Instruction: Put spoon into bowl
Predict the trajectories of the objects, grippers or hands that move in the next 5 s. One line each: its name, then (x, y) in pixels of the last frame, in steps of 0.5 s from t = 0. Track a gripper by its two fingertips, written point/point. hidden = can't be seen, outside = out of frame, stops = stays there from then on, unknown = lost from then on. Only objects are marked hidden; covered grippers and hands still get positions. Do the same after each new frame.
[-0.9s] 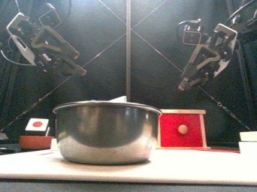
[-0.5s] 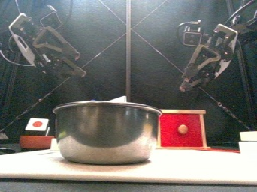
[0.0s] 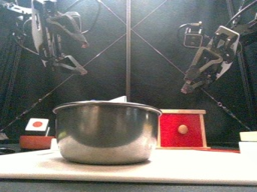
spoon with green handle: (4, 151) (4, 151) (4, 151) (4, 151) (4, 151) (6, 150) (18, 75) (34, 22) (37, 27) (40, 37) (43, 50)
left gripper: (86, 46)/(85, 73) (35, 52)/(33, 88) (0, 90)/(0, 98) (0, 134)/(0, 132) outside outside outside (18, 2)/(14, 24) (27, 8)/(18, 29) (23, 16)/(16, 36) (9, 25)/(10, 45)
right gripper: (187, 82)/(184, 92) (190, 90)/(187, 101) (192, 97)/(188, 107) (192, 97)/(188, 107) (192, 98)/(188, 107) (192, 98)/(189, 108) (191, 97)/(188, 107) (193, 95)/(191, 108) (190, 93)/(188, 106) (185, 87)/(183, 100) (178, 78)/(176, 93)

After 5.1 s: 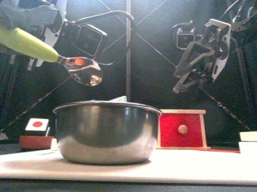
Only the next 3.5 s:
spoon with green handle: (43, 53) (58, 71) (72, 90) (80, 103) (78, 109) (78, 112) stops
left gripper: (6, 26)/(9, 47) (31, 51)/(29, 69) (55, 76)/(50, 90) (66, 93)/(59, 104) (76, 91)/(69, 104) (99, 83)/(92, 99) (99, 82)/(93, 97) (94, 63)/(96, 79)
right gripper: (177, 76)/(175, 91) (180, 80)/(178, 95) (183, 84)/(181, 99) (185, 86)/(183, 101) (185, 86)/(183, 101) (186, 82)/(184, 98) (186, 73)/(185, 89) (186, 72)/(185, 89)

